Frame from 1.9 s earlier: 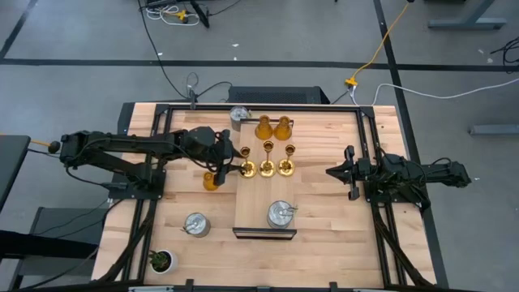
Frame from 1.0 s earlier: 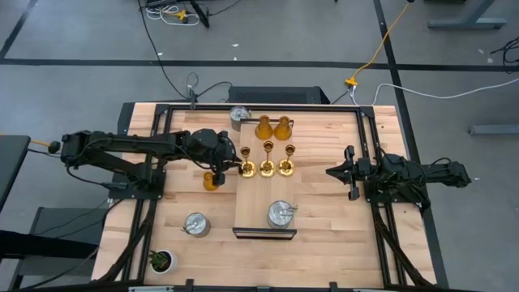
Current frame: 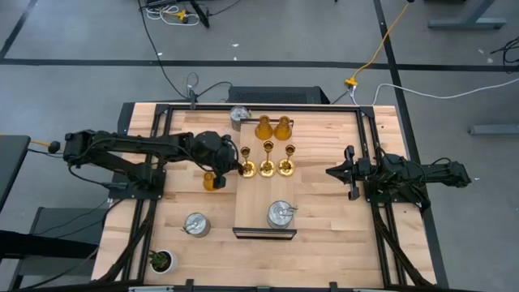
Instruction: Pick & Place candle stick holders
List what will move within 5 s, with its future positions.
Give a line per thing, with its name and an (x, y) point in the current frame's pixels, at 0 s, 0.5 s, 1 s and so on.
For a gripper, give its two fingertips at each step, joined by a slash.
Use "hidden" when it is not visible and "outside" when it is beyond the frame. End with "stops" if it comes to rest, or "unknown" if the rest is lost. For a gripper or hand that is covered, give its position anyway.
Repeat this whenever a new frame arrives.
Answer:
robot's left gripper: (244, 168)/(244, 168) (244, 169)/(244, 170) (246, 167)/(246, 167) (243, 164)/(243, 164) (237, 162)/(237, 163) (231, 156)/(231, 159) (224, 156)/(224, 168) (222, 154)/(224, 172) (223, 153)/(224, 171) (213, 156)/(214, 174) (211, 165)/(211, 181)

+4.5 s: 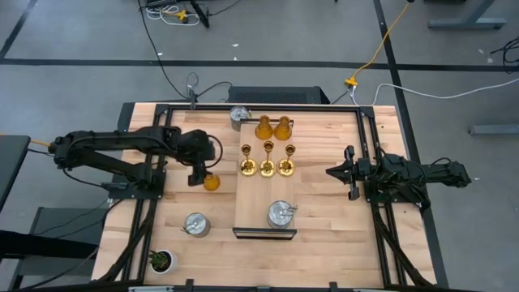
robot's left gripper: (213, 156)/(214, 174) (211, 165)/(211, 181) (213, 167)/(213, 184) (213, 167)/(213, 184) (215, 169)/(214, 183) (215, 170)/(214, 182) (215, 171)/(214, 180) (215, 171)/(214, 180) (215, 171)/(215, 180) (216, 169)/(215, 178) (214, 164)/(214, 173)

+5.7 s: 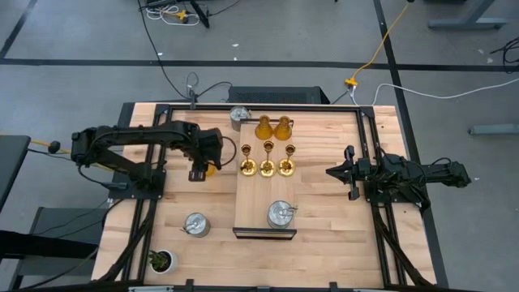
amber glass candle holder: (208, 167) (211, 157) (214, 159) (221, 151) (229, 141) (236, 132) (241, 131) (245, 129) stops
robot's left gripper: (210, 159)/(210, 168) (214, 148)/(213, 157) (217, 151)/(216, 160) (215, 146)/(215, 155) (221, 130)/(222, 139) (237, 120)/(238, 129) (245, 118)/(246, 127) (249, 118)/(250, 128) (251, 117)/(251, 127) stops

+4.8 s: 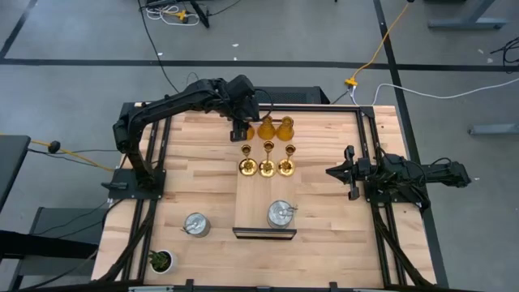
robot's left gripper: (251, 116)/(252, 127) (251, 112)/(252, 126) (248, 109)/(249, 124) (251, 111)/(252, 126) (245, 100)/(246, 117) (235, 108)/(237, 118) (234, 115)/(235, 120) (232, 125)/(232, 126) (235, 130)/(235, 130) (240, 130)/(240, 130) (242, 128)/(242, 128)

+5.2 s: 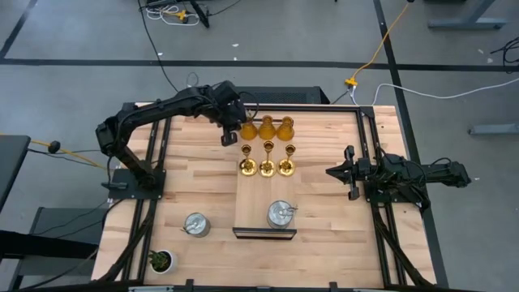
robot's left gripper: (242, 128)/(242, 129) (238, 133)/(238, 133) (243, 135)/(243, 135) (249, 132)/(249, 132) (250, 130)/(250, 131) (246, 131)/(246, 131) (234, 136)/(234, 136) (226, 135)/(226, 135) (218, 138)/(218, 138) (210, 152)/(210, 153) (209, 159)/(207, 164)

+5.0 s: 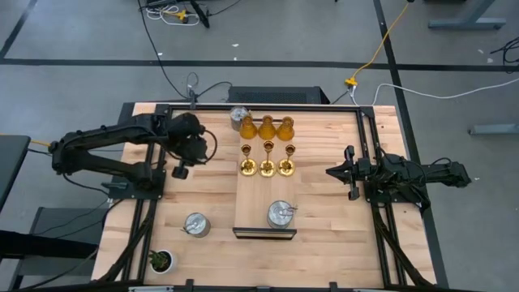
robot's left gripper: (209, 159)/(207, 164) (211, 165)/(203, 180) (210, 178)/(199, 193) (206, 191)/(197, 207) (202, 205)/(188, 222) (196, 216)/(176, 234) (197, 216)/(180, 237) (200, 213)/(191, 237) stops

